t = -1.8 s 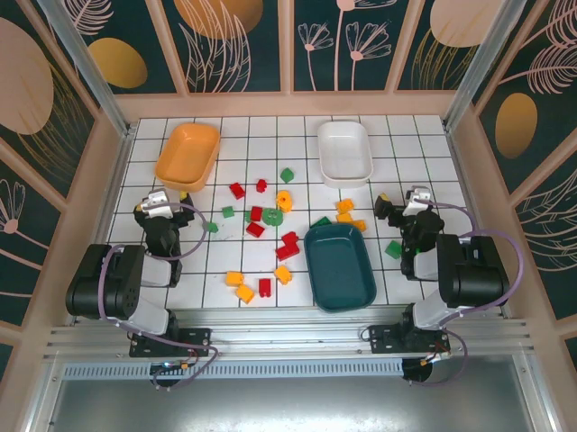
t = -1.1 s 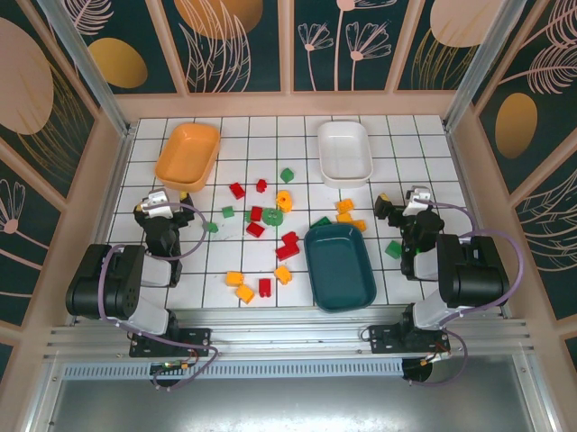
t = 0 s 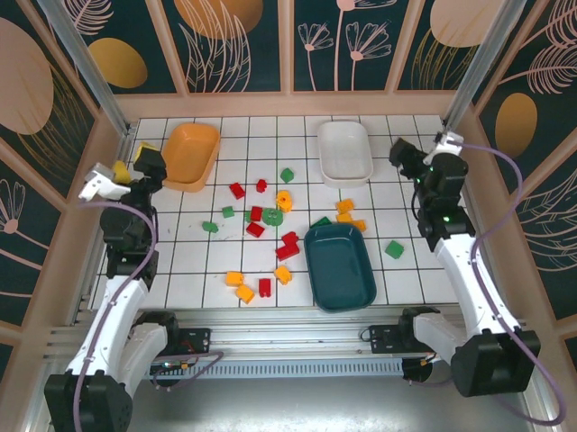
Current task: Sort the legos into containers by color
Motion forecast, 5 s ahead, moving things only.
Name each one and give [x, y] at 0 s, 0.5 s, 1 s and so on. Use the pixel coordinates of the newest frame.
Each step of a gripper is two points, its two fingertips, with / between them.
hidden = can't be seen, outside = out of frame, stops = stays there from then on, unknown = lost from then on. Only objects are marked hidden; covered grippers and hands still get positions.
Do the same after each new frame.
orange container: [188, 157] [188, 157] [188, 157] [188, 157] [189, 157] [191, 159] [196, 160] [207, 159] [217, 158] [226, 152] [234, 147]
dark teal container: [340, 267] [340, 267] [336, 264] [333, 261] [326, 245] [317, 203] [303, 144] [290, 128] [281, 136] [284, 144] [287, 151]
square green brick: [287, 175] [287, 175] [287, 175] [287, 175] [287, 175] [287, 175] hidden [287, 177] [287, 182] [286, 186] [286, 191]
robot's left gripper: [121, 161]/[143, 144] [161, 159]/[177, 145] [187, 153]/[206, 144] [202, 169]/[221, 164] [203, 168]/[217, 165] [209, 167]/[214, 166] [218, 165]/[218, 164] [228, 165]/[228, 165] [237, 163]/[237, 163] [253, 155]/[254, 155] [255, 153]/[256, 153]
robot's right gripper: [400, 140]/[428, 151] [359, 222]/[376, 227] [354, 247]/[368, 250] [359, 249]/[362, 250] [358, 247]/[360, 247] [342, 189]/[344, 189] [329, 132]/[331, 132] [315, 102]/[317, 103] [305, 122]/[307, 122] [307, 136]/[309, 136] [310, 137]/[312, 137]

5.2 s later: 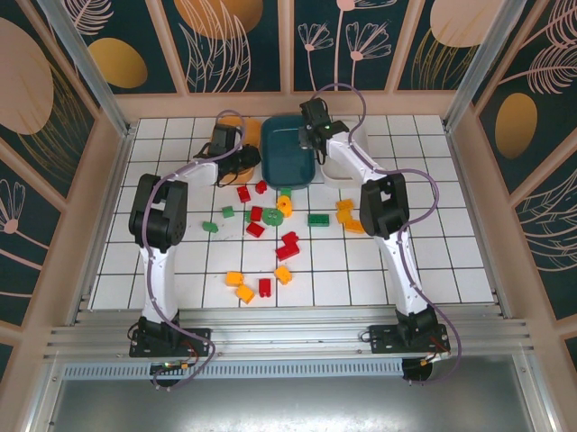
robot's left gripper: [253, 158]/[258, 156] [252, 149]/[263, 144] [233, 156]/[238, 155] [241, 167]/[242, 167] [254, 169]/[255, 169] [259, 166]/[260, 166] [258, 163]/[259, 163] [229, 184]/[247, 177] [230, 202]/[247, 193] [232, 200]/[248, 191] [235, 193]/[251, 184]
robot's right gripper: [309, 138]/[313, 138] [314, 135]/[325, 135] [335, 155]/[344, 155] [321, 160]/[328, 160] [317, 158]/[324, 158] [319, 157]/[325, 158] [322, 179]/[329, 180] [352, 205]/[373, 210] [343, 223]/[371, 227] [347, 228]/[368, 230] [351, 215]/[369, 218]

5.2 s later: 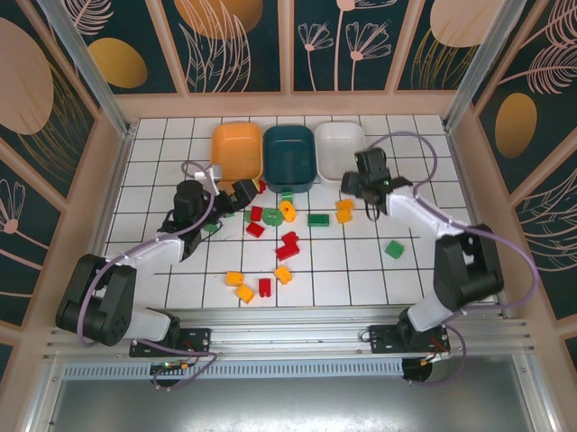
long green brick: [318, 220] [318, 220] [318, 220] [318, 220] [318, 220] hidden hidden hidden hidden [286, 158] [286, 158]
robot's left gripper: [242, 193]/[257, 185] [251, 205]/[270, 197] [250, 207]/[269, 199] [236, 202]/[258, 193] [238, 206]/[260, 196] [237, 204]/[260, 195] [220, 198]/[245, 187] [217, 206]/[242, 196] [219, 211]/[245, 202] [232, 218]/[252, 213] [234, 233]/[257, 228]
robot's right gripper: [350, 183]/[368, 187] [336, 142]/[353, 144] [333, 140]/[356, 141] [306, 198]/[336, 196] [305, 214]/[332, 214] [310, 218]/[327, 218] [297, 175]/[315, 174] [283, 155]/[300, 154] [277, 147]/[298, 144] [300, 162]/[322, 159] [294, 216]/[313, 210]

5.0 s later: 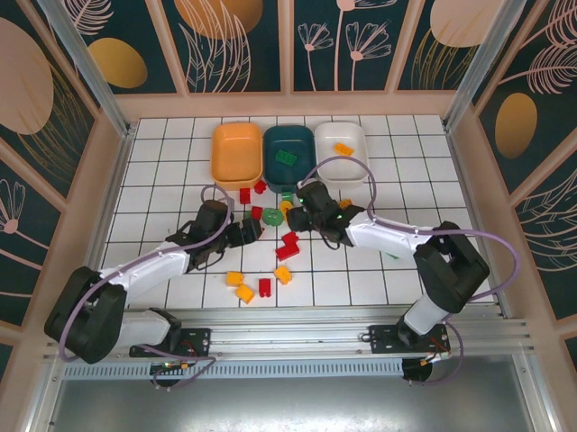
long red brick: [288, 251] [288, 251] hidden hidden hidden hidden hidden hidden [246, 174] stops
robot's left gripper: [234, 233]/[257, 227] [225, 231]/[249, 222] [228, 228]/[251, 221] [227, 226]/[250, 219] [203, 217]/[227, 205] [199, 216]/[221, 201] [198, 215]/[220, 201] [212, 209]/[232, 199] [262, 212]/[284, 210] [260, 210]/[282, 207] [256, 210]/[280, 207]
robot's right gripper: [294, 215]/[313, 210] [288, 229]/[309, 223] [276, 251]/[304, 241] [281, 250]/[298, 243] [281, 227]/[300, 221] [238, 157]/[255, 151] [231, 158]/[251, 149] [269, 157]/[294, 150] [341, 211]/[367, 211] [336, 218]/[355, 217] [339, 215]/[350, 214]

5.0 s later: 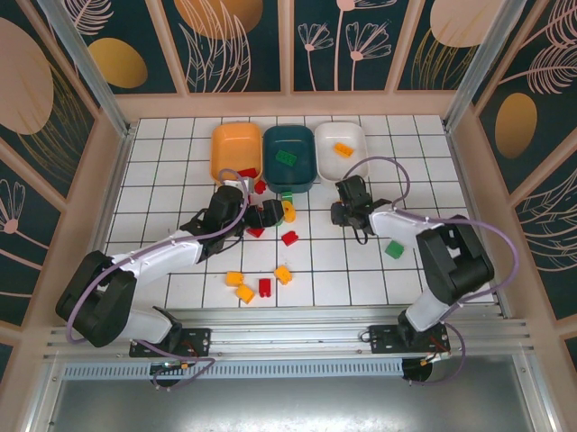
square green brick: [394, 249] [394, 249] [394, 249] hidden hidden hidden hidden hidden [279, 172] stops
robot's left gripper: [256, 209]/[280, 206] [224, 207]/[245, 194] [226, 212]/[246, 198] [251, 212]/[269, 205] [259, 215]/[278, 209] [258, 213]/[278, 207] [248, 206]/[270, 199] [220, 209]/[239, 196] [201, 219]/[225, 203] [203, 224]/[219, 207] [211, 235]/[220, 219]
robot's right gripper: [338, 213]/[350, 212] [340, 157]/[352, 158] [335, 148]/[356, 149] [372, 191]/[399, 202] [387, 237]/[406, 251] [386, 238]/[397, 246] [370, 215]/[382, 221] [286, 154]/[298, 155] [274, 157]/[291, 156] [289, 165]/[310, 164] [315, 188]/[336, 188]

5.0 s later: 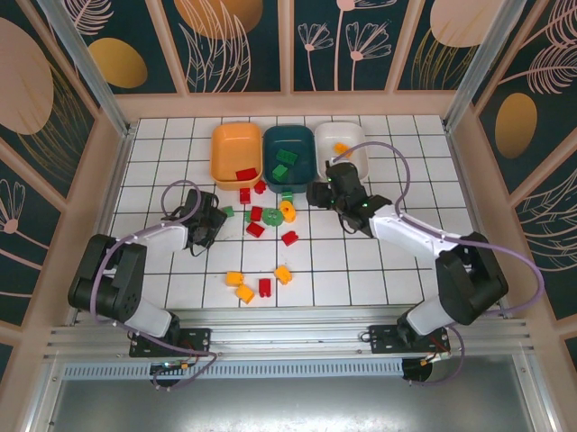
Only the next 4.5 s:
robot's left gripper: [211, 235]/[220, 219] [210, 235]/[215, 225] [208, 221]/[210, 218] [278, 155]/[281, 153] [291, 160]/[296, 158] [280, 161]/[292, 157] [241, 199]/[262, 197] [237, 232]/[260, 232] [246, 225]/[266, 228] [253, 228]/[265, 229]
robot's right gripper: [313, 189]/[334, 188] [325, 193]/[346, 193] [333, 184]/[354, 186] [355, 187]/[375, 192] [357, 191]/[377, 196] [357, 191]/[377, 195] [354, 197]/[373, 201] stops

